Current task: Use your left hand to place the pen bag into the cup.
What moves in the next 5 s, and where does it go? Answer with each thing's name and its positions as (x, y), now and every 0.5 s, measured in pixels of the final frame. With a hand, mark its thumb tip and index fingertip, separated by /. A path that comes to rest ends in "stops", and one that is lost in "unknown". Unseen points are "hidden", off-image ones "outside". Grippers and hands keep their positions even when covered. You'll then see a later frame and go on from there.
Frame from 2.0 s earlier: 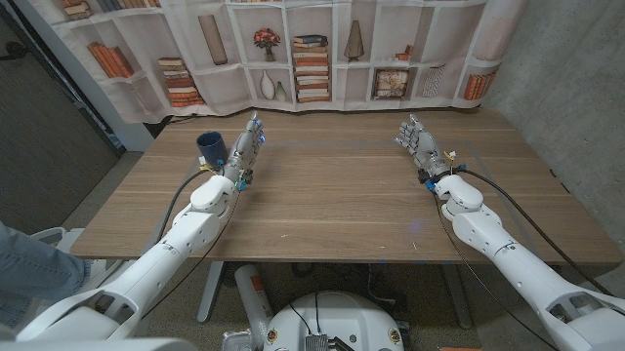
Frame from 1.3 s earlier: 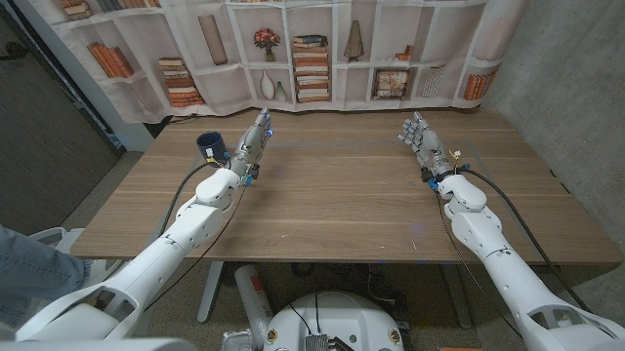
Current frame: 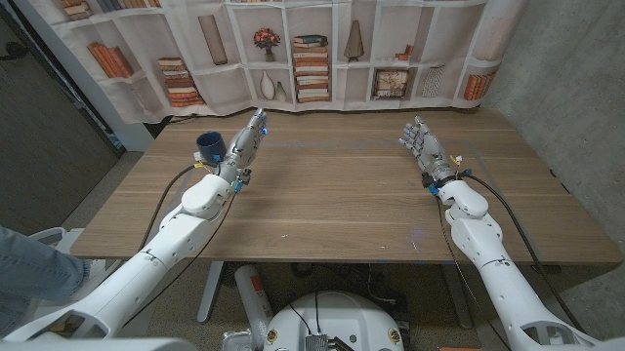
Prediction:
left robot hand: (262, 118)/(261, 109) (257, 117)/(255, 108) (253, 117)/(252, 108) (250, 117)/(249, 108) (243, 118)/(244, 110) (234, 119)/(236, 111) (228, 119)/(231, 111) (223, 121)/(225, 112) (215, 123)/(214, 113) (212, 125)/(208, 114) (209, 128)/(205, 115)

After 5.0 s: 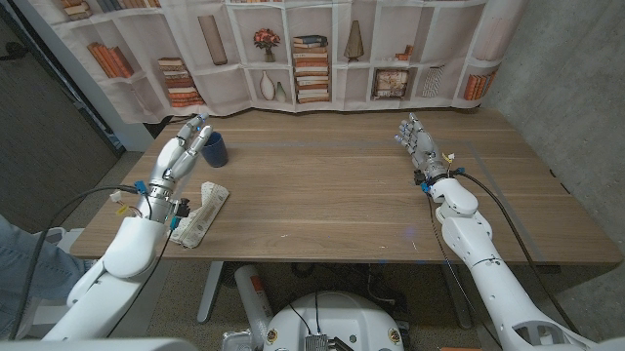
left robot hand: (209, 128)/(205, 115) (207, 133)/(200, 117) (207, 138)/(196, 122) (204, 145)/(190, 128) (205, 151)/(187, 133) (203, 156)/(184, 137) (202, 160)/(179, 141) (199, 167)/(175, 147) (197, 173)/(172, 152) (196, 178)/(169, 157) (198, 182)/(171, 161)

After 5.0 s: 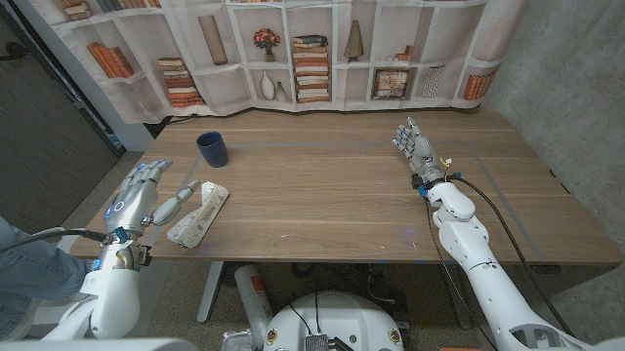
left robot hand: (198, 182)/(171, 161) (204, 188)/(177, 166) (209, 193)/(183, 170) (211, 198)/(185, 174) (211, 202)/(184, 177) (212, 206)/(184, 181) (213, 211)/(186, 186) (214, 215)/(188, 192) (215, 218)/(191, 198) (213, 221)/(193, 203) (209, 224)/(196, 208)

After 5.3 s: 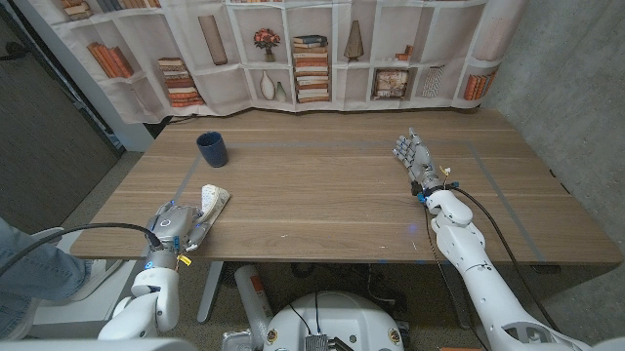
cream patterned pen bag: (201, 216) (203, 214) (204, 210) (203, 203) (201, 197) (197, 189) (191, 179) (184, 171) (179, 163) (177, 156) (176, 149)
left robot hand: (207, 225)/(197, 211) (203, 220)/(197, 209) (204, 214)/(198, 204) (203, 208)/(198, 198) (201, 202)/(195, 191) (196, 195)/(189, 183) (189, 187)/(182, 176) (181, 178)/(174, 168) (177, 170)/(169, 160) (173, 163)/(166, 153) (172, 156)/(165, 146)

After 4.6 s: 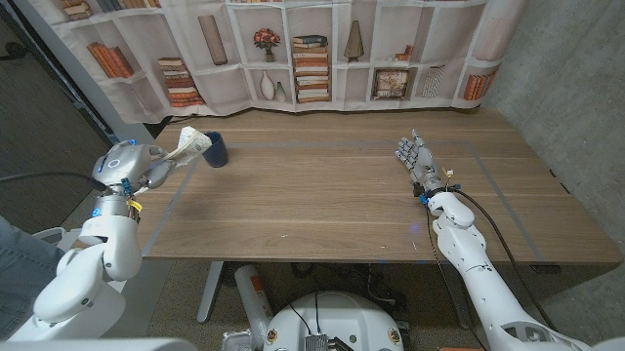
cream patterned pen bag: (177, 155) (176, 147) (177, 137) (177, 131) (178, 124) (179, 117) (182, 111) (183, 109) (187, 111) (191, 114) (195, 116)
left robot hand: (173, 162)/(166, 152) (172, 154)/(165, 144) (173, 144)/(166, 136) (173, 137)/(167, 128) (174, 130)/(168, 120) (175, 122)/(170, 113) (178, 117)/(171, 108) (180, 114)/(173, 106) (184, 116)/(177, 107) (188, 118)/(182, 109) (193, 120)/(187, 111)

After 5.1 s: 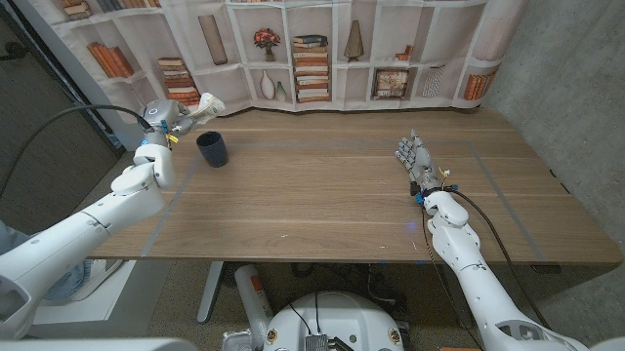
cream patterned pen bag: (196, 117) (201, 122) (205, 126) (208, 129) stops
left robot hand: (193, 120)/(187, 111) (198, 125)/(192, 115) (202, 129)/(197, 119) (206, 133)/(200, 122) stops

